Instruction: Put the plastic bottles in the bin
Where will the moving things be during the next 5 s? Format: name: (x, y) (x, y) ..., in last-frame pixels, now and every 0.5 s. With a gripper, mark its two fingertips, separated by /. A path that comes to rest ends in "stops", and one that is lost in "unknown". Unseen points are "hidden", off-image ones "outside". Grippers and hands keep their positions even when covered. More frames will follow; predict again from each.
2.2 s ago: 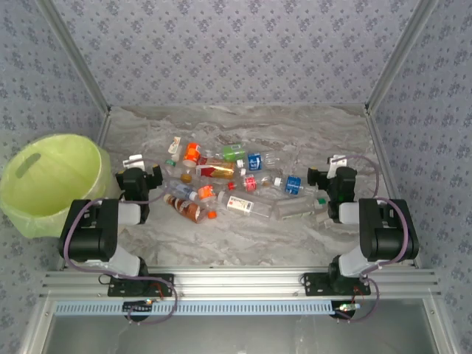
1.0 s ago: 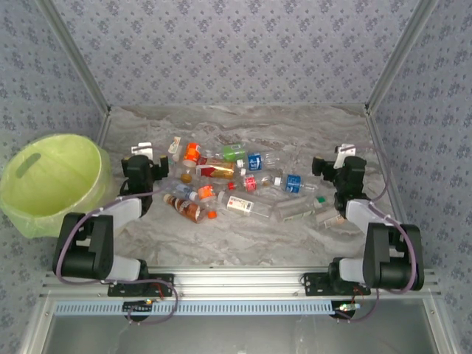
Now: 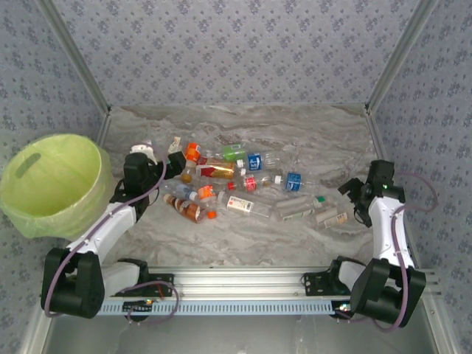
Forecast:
clear bottle with beige label: (330, 217) (330, 217) (328, 209) (319, 184) (291, 172) (263, 160) (233, 149) (177, 136) (90, 137) (31, 157) hidden
robot's left gripper: (155, 160)/(177, 152) (179, 167)/(200, 162) (182, 171)/(203, 167) (184, 170)/(206, 166) (220, 163)/(237, 168) (241, 157)/(253, 166) (235, 154)/(245, 159) (174, 147)/(191, 148) (70, 147)/(92, 139) (49, 192)/(64, 177) (54, 196)/(72, 172)
robot's right gripper: (347, 194)/(365, 216) (342, 205)/(351, 222) (346, 207)/(353, 221) (330, 163)/(342, 173) (265, 141)/(278, 145) (240, 135)/(251, 138) (238, 131)/(254, 135) (283, 124)/(307, 137) (290, 123)/(312, 137) (285, 121)/(308, 130) (293, 122)/(316, 132)

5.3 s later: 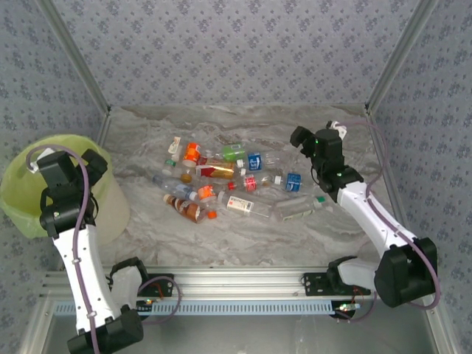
large clear bottle with green neck band: (299, 209) (299, 209) (299, 209) (300, 209) (301, 209) (304, 206) (286, 188) (267, 170) (253, 156) (249, 153) (236, 147)
robot's left gripper: (62, 185)/(85, 159) (103, 149)/(125, 134) (145, 138)/(168, 136) (142, 140)/(167, 139) (156, 142)/(179, 141) (162, 144)/(184, 141) (177, 148)/(198, 144) (218, 155)/(237, 160) (238, 162)/(254, 170) (244, 163)/(253, 168) (235, 158)/(246, 163)
robot's right gripper: (301, 131)/(324, 145) (327, 158)/(345, 178) (330, 189)/(339, 211) (321, 196)/(328, 217) (320, 201)/(325, 215) (326, 193)/(330, 202) (305, 169)/(312, 174) (271, 137)/(278, 140) (250, 130)/(256, 132) (246, 129)/(254, 131) (250, 128)/(271, 134)

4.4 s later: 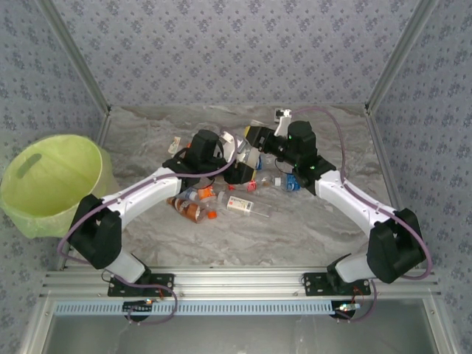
large clear bottle with green neck band: (250, 153) (244, 150) (185, 133) (127, 116) (65, 142) (31, 180) (40, 196) hidden hidden hidden hidden
robot's left gripper: (244, 163)/(253, 168) (236, 159)/(247, 164) (207, 141)/(220, 146) (126, 124)/(145, 123) (40, 165)/(55, 152) (39, 203)/(46, 186) (38, 207)/(44, 182) (48, 198)/(63, 168) (82, 145)/(109, 122) (148, 145)/(175, 132) (159, 174)/(179, 157)
robot's right gripper: (247, 129)/(254, 130) (247, 128)/(268, 133) (265, 132)/(288, 141) (272, 137)/(296, 147) (271, 137)/(295, 146) (270, 138)/(295, 147) (267, 137)/(291, 145) (266, 136)/(290, 143) (269, 137)/(294, 144) (277, 140)/(302, 147) (278, 141)/(303, 148)

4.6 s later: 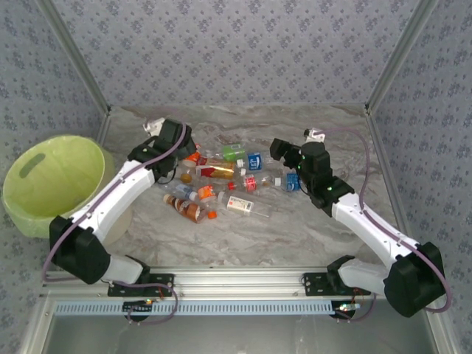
blue-tinted bottle with white cap: (175, 187) (175, 187) (175, 187) (177, 187) (178, 176) (173, 154) (141, 138) (92, 145) (67, 156) (53, 165) hidden
robot's left gripper: (155, 153)/(180, 140) (158, 176)/(177, 158) (157, 191)/(171, 173) (164, 188)/(174, 176) (167, 176)/(175, 168) (162, 142)/(172, 136) (124, 126)/(137, 121) (65, 142)/(81, 133) (28, 165)/(44, 151) (47, 177)/(70, 153) (56, 173)/(83, 148)
robot's right gripper: (278, 140)/(303, 147) (278, 142)/(303, 149) (275, 146)/(300, 152) (266, 148)/(292, 149) (265, 149)/(291, 149) (260, 150)/(286, 147) (257, 147)/(284, 144) (254, 147)/(279, 144) (251, 146)/(277, 143) (252, 145)/(278, 142) (255, 144)/(282, 142)

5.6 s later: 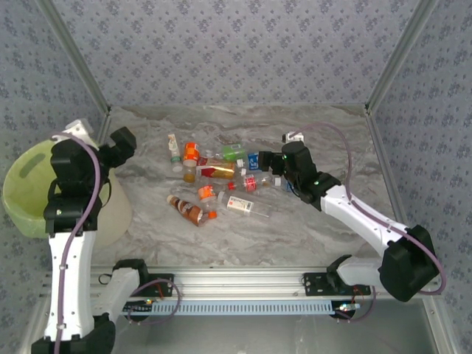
clear water bottle with blue label: (297, 182) (297, 182) (297, 182) (297, 182) (299, 180) (294, 173) (277, 163) (258, 156) (239, 150) (234, 148) (226, 147)
robot's left gripper: (93, 147)/(120, 130) (133, 136)/(160, 127) (128, 140)/(156, 130) (125, 144)/(153, 134) (126, 144)/(155, 134) (139, 145)/(166, 137) (182, 145)/(205, 143) (227, 148)/(247, 158) (234, 145)/(247, 153) (234, 146)/(246, 153) (227, 145)/(241, 151)
robot's right gripper: (265, 153)/(292, 154) (296, 162)/(320, 175) (314, 173)/(320, 198) (310, 173)/(313, 196) (313, 175)/(314, 190) (312, 160)/(318, 174) (283, 140)/(294, 148) (245, 125)/(256, 127) (233, 128)/(243, 129) (232, 129)/(246, 131) (250, 130)/(269, 133)

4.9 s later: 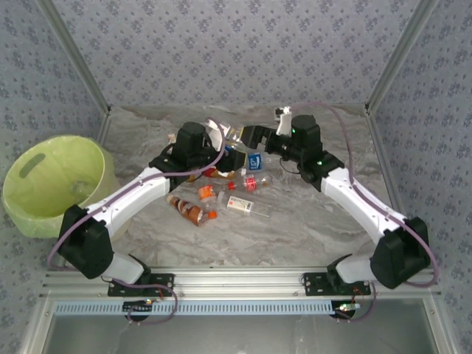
clear water bottle with blue label: (231, 148) (206, 140) (148, 127) (49, 156) hidden hidden hidden (83, 188) stops
robot's left gripper: (231, 145)/(244, 151) (200, 139)/(217, 143) (140, 129)/(161, 127) (48, 167)/(67, 151) (58, 185)/(71, 167) (66, 189)/(83, 160) (75, 166)/(92, 140) (127, 152)/(152, 137) (153, 189)/(174, 170) (169, 217)/(186, 196) (180, 216)/(192, 199)
robot's right gripper: (242, 130)/(261, 134) (263, 131)/(284, 137) (262, 130)/(283, 137) (255, 129)/(276, 135) (255, 130)/(276, 135) (254, 131)/(275, 137) (253, 133)/(274, 137) (254, 134)/(276, 138) (257, 138)/(279, 143) (258, 140)/(280, 146) (259, 142)/(281, 148)

